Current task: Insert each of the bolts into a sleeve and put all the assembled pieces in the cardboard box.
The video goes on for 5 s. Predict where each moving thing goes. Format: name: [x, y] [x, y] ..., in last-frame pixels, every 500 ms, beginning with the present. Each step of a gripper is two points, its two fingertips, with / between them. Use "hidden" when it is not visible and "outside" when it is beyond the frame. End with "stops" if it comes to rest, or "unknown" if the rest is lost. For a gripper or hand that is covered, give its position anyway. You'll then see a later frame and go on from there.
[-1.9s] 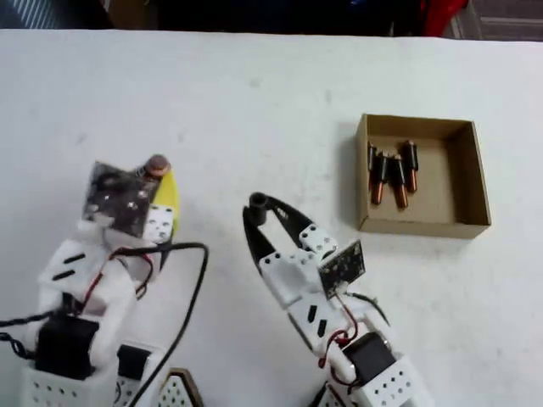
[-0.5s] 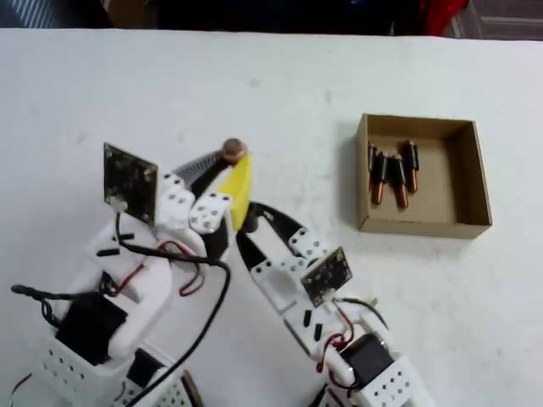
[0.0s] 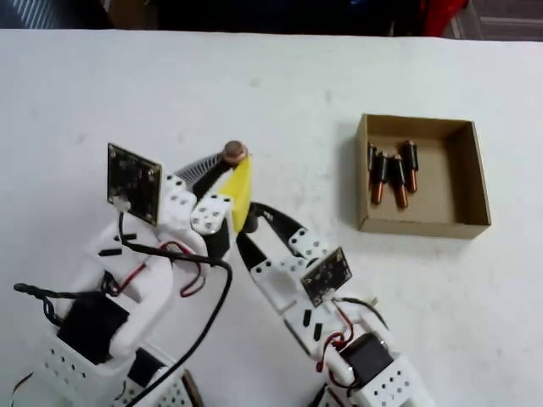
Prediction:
copper bolt: [237, 165] [239, 178] [242, 192] [244, 204] [245, 209] [247, 218] [248, 224] [248, 226] [248, 228] [253, 227] [259, 223]
black sleeve: [249, 219] [249, 220] [249, 221] [249, 221] [249, 222] [248, 224] [248, 225] [248, 227] [248, 229] [253, 227] [259, 224]
left gripper: [227, 153]/[249, 157] [230, 166]/[251, 170] [233, 179]/[253, 183] [235, 189]/[255, 194] [237, 191]/[260, 196] [235, 187]/[274, 202] [216, 171]/[242, 182] [150, 154]/[155, 156] [123, 170]/[128, 171] [131, 191]/[136, 191] [140, 204]/[144, 204]
right gripper: [235, 215]/[255, 203] [235, 216]/[255, 204] [234, 217]/[255, 205] [234, 218]/[256, 206] [234, 218]/[256, 205] [234, 219]/[256, 206] [233, 220]/[255, 207] [234, 222]/[255, 208] [236, 224]/[256, 210] [240, 222]/[260, 209] [245, 218]/[266, 206]

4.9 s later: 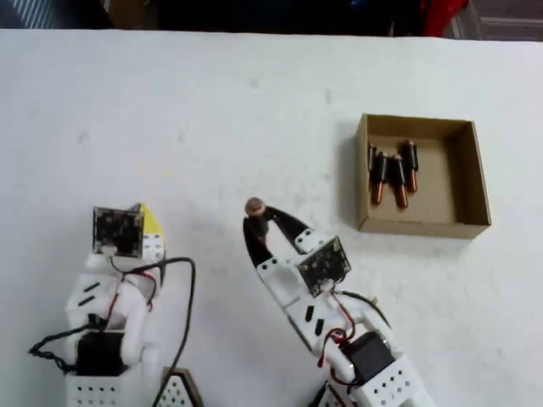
copper bolt: [259, 223] [259, 223] [265, 222] [309, 206] [372, 183] [414, 154] hidden hidden hidden hidden [428, 179]
black sleeve: [259, 224] [259, 224] [265, 223] [309, 207] [373, 183] hidden hidden hidden hidden hidden [427, 170]
left gripper: [138, 203]/[143, 203] [151, 209]/[155, 209] [153, 237]/[158, 237] [154, 258]/[158, 258] [154, 273]/[158, 274] stops
right gripper: [245, 218]/[266, 206] [245, 218]/[266, 206] [251, 217]/[272, 206] [296, 201]/[318, 193] [359, 177]/[382, 175] [403, 152]/[425, 151] [420, 159]/[441, 159] [420, 168]/[440, 167] [418, 173]/[440, 168] [419, 163]/[443, 157] [409, 126]/[427, 122]

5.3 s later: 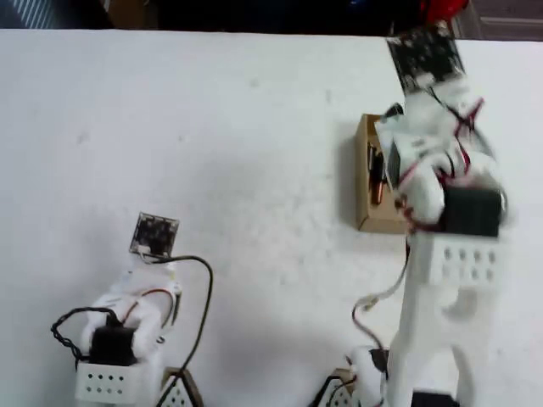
right gripper: [395, 104]/[410, 101] [411, 166]/[425, 165] [399, 214]/[409, 214] [367, 220]/[376, 220] [357, 225]/[365, 224] [343, 229]/[350, 229] [340, 242]/[347, 242] [341, 266]/[348, 265] [362, 273]/[369, 272] [368, 273]/[375, 273] [369, 273]/[376, 274]

